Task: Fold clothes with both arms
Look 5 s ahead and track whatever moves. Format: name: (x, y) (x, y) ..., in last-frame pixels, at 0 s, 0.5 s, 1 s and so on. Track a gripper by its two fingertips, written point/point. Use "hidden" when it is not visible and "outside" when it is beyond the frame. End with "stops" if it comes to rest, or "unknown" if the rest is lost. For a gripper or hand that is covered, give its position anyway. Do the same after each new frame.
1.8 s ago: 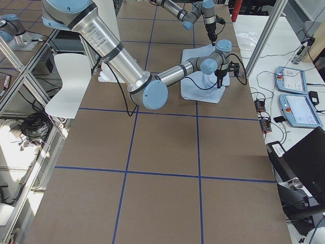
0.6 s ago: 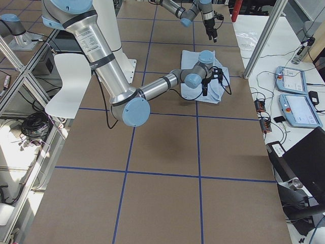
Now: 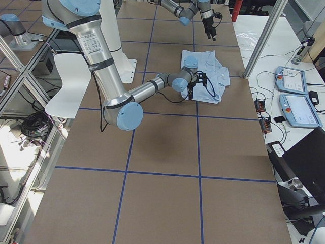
light blue shirt: (204, 77) (204, 77) (200, 79) (186, 85) (173, 91) (166, 92) stops
robot's left gripper: (209, 39)/(214, 41) (209, 39)/(213, 41) (208, 39)/(212, 41) (206, 37)/(210, 39) (205, 35)/(210, 36) (204, 34)/(209, 36) (194, 44)/(198, 46) (180, 57)/(183, 60) (173, 62)/(175, 65) (171, 63)/(173, 67) (172, 65)/(173, 67)
robot's right gripper: (189, 89)/(190, 99) (187, 92)/(187, 99) (184, 96)/(184, 96) (166, 95)/(166, 95) (137, 93)/(137, 93) (123, 86)/(125, 91) (142, 78)/(146, 90) (156, 72)/(160, 84) (159, 71)/(163, 83) stops

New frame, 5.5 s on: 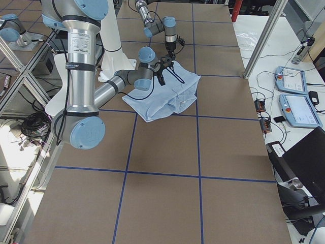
light blue shirt: (165, 92) (176, 84) (188, 76) (192, 74) stops
robot's left gripper: (173, 63)/(173, 63) (186, 55)/(187, 56) (211, 54)/(211, 55) (221, 55)/(221, 55) (219, 52)/(222, 56) (210, 46)/(212, 50) (198, 36)/(200, 40) (194, 35)/(196, 38) (194, 35)/(195, 39) (192, 38)/(193, 41) (189, 41)/(191, 44)
robot's right gripper: (160, 71)/(164, 83) (161, 71)/(165, 83) (163, 72)/(167, 84) (165, 72)/(169, 84) (168, 73)/(172, 84) (173, 65)/(176, 76) (172, 65)/(175, 73) (166, 70)/(170, 77) (164, 74)/(168, 80) (165, 76)/(169, 82) (168, 81)/(172, 87)

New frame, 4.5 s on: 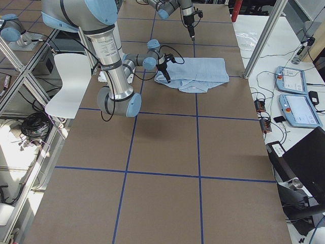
robot's left gripper: (191, 38)/(193, 41) (189, 41)/(191, 44) (188, 43)/(189, 46) (188, 43)/(189, 46) (177, 48)/(179, 52) (163, 55)/(167, 58) (161, 56)/(165, 59) (159, 57)/(162, 61) (158, 58)/(161, 61) (159, 60)/(160, 61) (158, 59)/(158, 59)
robot's right gripper: (165, 76)/(169, 82) (168, 81)/(172, 87) (164, 89)/(168, 96) (170, 78)/(175, 85) (167, 70)/(170, 78) (166, 65)/(168, 75) stops

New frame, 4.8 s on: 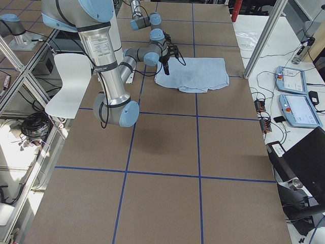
robot's right gripper: (167, 65)/(168, 75) (164, 65)/(162, 75) (164, 69)/(159, 77) (163, 71)/(158, 79) (162, 73)/(156, 81) (161, 74)/(155, 81) (160, 75)/(154, 82) (159, 75)/(153, 82) (158, 76)/(154, 82) (157, 78)/(156, 80) (158, 77)/(158, 77)

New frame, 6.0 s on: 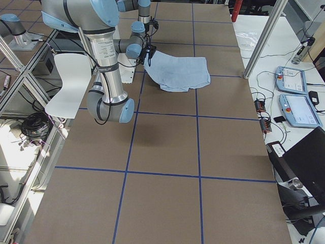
light blue shirt: (177, 72) (170, 72) (172, 72) (174, 73) (177, 72) (179, 72) stops
robot's left gripper: (145, 48)/(145, 48) (138, 48)/(138, 48) (149, 46)/(149, 46) (168, 44)/(168, 44) (178, 45)/(178, 45) (181, 48)/(181, 48) (186, 51)/(186, 51) (190, 53)/(190, 53) (190, 54)/(191, 54) (194, 46)/(199, 49) (196, 37)/(200, 41)
robot's right gripper: (143, 64)/(143, 65) (137, 59)/(137, 59) (148, 59)/(148, 59) (162, 60)/(162, 60) (176, 59)/(176, 60) (187, 61)/(187, 61) (192, 64)/(192, 64) (194, 68)/(194, 68) (194, 68)/(193, 71) (195, 63)/(192, 71) (199, 67)/(198, 76)

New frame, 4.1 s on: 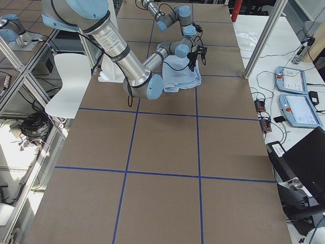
robot's left gripper: (190, 53)/(191, 54) (195, 45)/(200, 49) (195, 34)/(199, 39) (193, 15)/(193, 20) outside/(187, 3) outside/(184, 1) outside/(182, 2) outside stops
robot's right gripper: (194, 67)/(193, 71) (195, 63)/(193, 71) (200, 69)/(200, 78) (208, 87)/(211, 97) (203, 113)/(210, 126) (192, 129)/(198, 144) (186, 132)/(191, 148) (184, 138)/(187, 155) (176, 148)/(177, 166) (171, 153)/(171, 171) (173, 152)/(173, 170)

